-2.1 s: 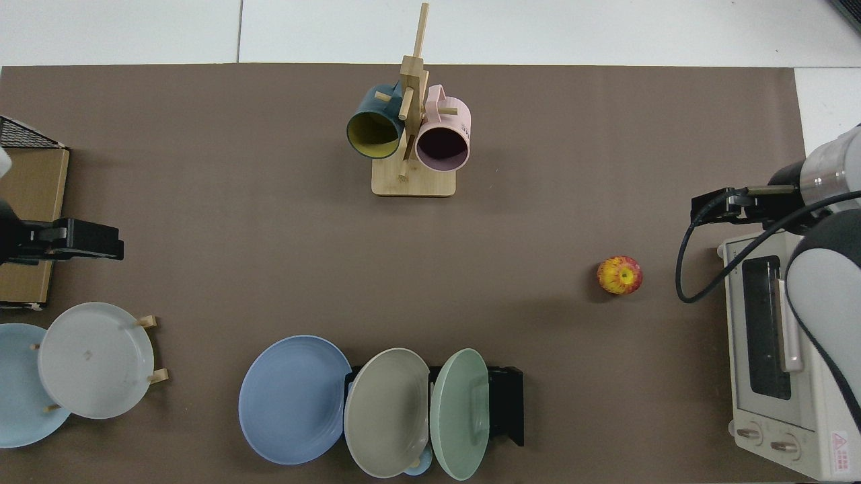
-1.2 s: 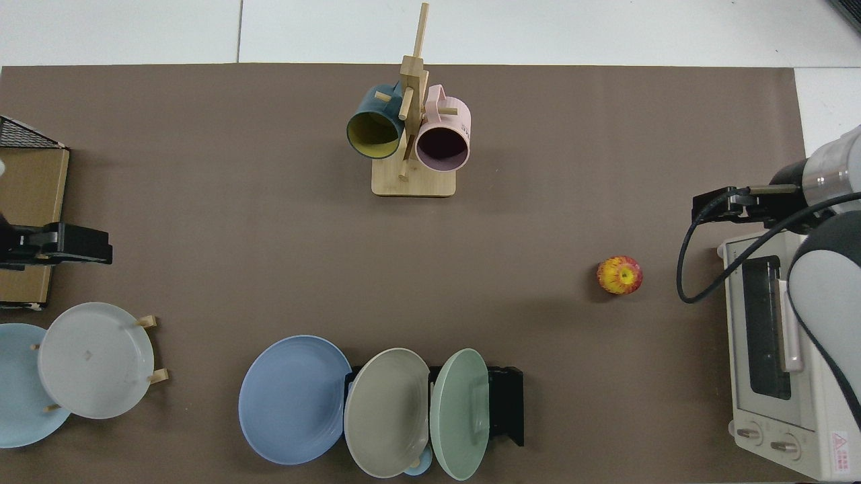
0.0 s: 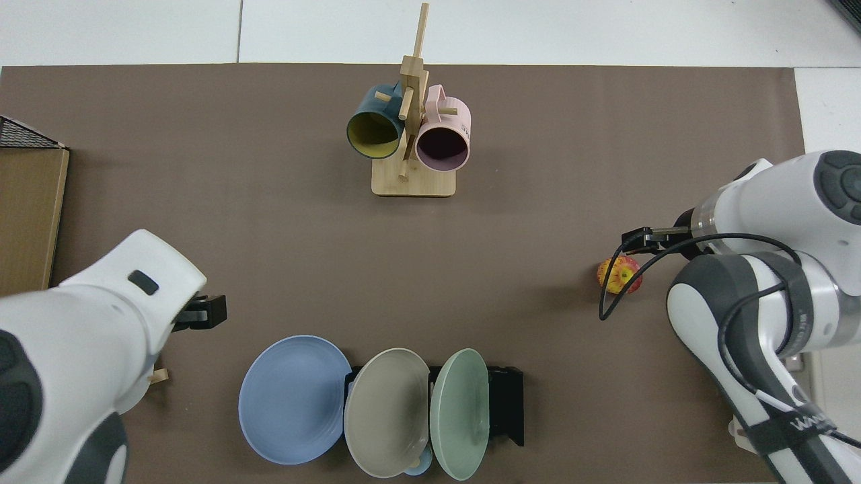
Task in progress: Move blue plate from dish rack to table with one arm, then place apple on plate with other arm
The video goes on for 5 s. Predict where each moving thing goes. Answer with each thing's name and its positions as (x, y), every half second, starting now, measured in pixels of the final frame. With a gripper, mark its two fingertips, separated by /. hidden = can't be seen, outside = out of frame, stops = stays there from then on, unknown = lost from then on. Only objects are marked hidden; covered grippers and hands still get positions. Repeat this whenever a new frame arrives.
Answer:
blue plate: (295, 399) (295, 399) (295, 399) (295, 399) (295, 399) (296, 392) (295, 380) (288, 345) (282, 298) (359, 248) (408, 251)
red and yellow apple: (619, 276) (619, 276) (619, 276) (622, 272) (636, 260) (664, 248) (691, 240) (702, 238) stops
robot's left gripper: (201, 304)/(117, 311) (258, 342)/(188, 355) (269, 362)/(205, 372) (278, 379)/(223, 384) (276, 384)/(229, 388) (246, 382)/(241, 383) (244, 385)/(240, 386) (249, 377)/(245, 377) (231, 331)/(226, 332) (310, 252)/(306, 253) (365, 260)/(362, 261)
robot's right gripper: (687, 250)/(631, 249) (657, 268)/(607, 268) (644, 275)/(597, 275) (635, 278)/(598, 278) (653, 261)/(613, 261) (680, 252)/(635, 252) (707, 243)/(658, 243) (726, 243)/(675, 242) stops

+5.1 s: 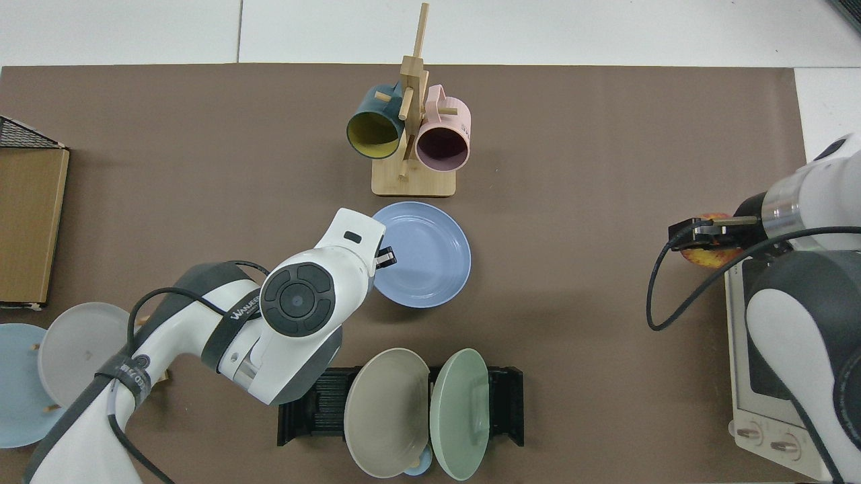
red and yellow apple: (709, 241) (709, 241) (700, 244) (654, 249) (553, 254) hidden hidden (421, 269) stops
robot's left gripper: (368, 265)/(365, 266) (374, 285)/(371, 286) (366, 278)/(336, 285) (304, 243)/(246, 249) (202, 230)/(129, 235) (109, 239)/(30, 243) (125, 238)/(48, 240) (127, 239)/(51, 241) stops
robot's right gripper: (728, 246)/(677, 244) (728, 247)/(677, 245) (722, 250)/(671, 249) (669, 253)/(620, 254) (540, 266)/(496, 259) (453, 274)/(414, 262) (439, 274)/(403, 262) (448, 269)/(400, 254) (539, 226)/(480, 216) (676, 190)/(614, 191) (771, 197)/(707, 200)

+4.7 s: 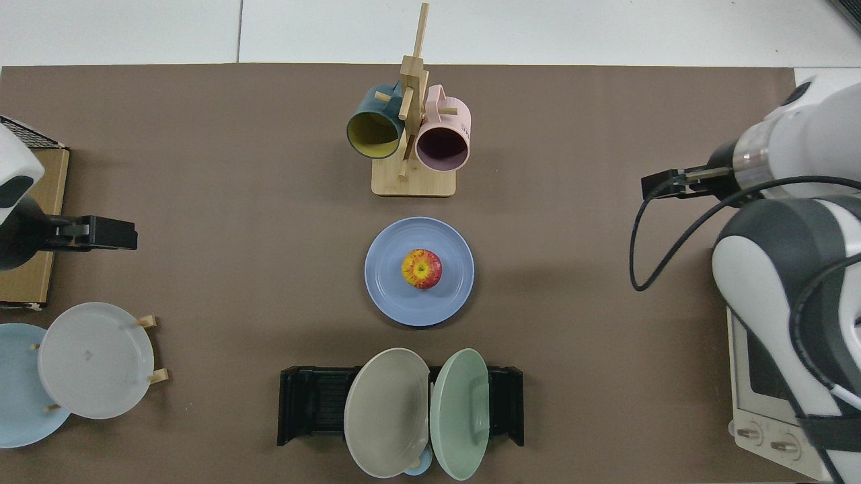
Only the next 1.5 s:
robot's right gripper: (720, 187)/(657, 192) (773, 212)/(710, 212) (770, 224)/(705, 219) (772, 226)/(706, 218)

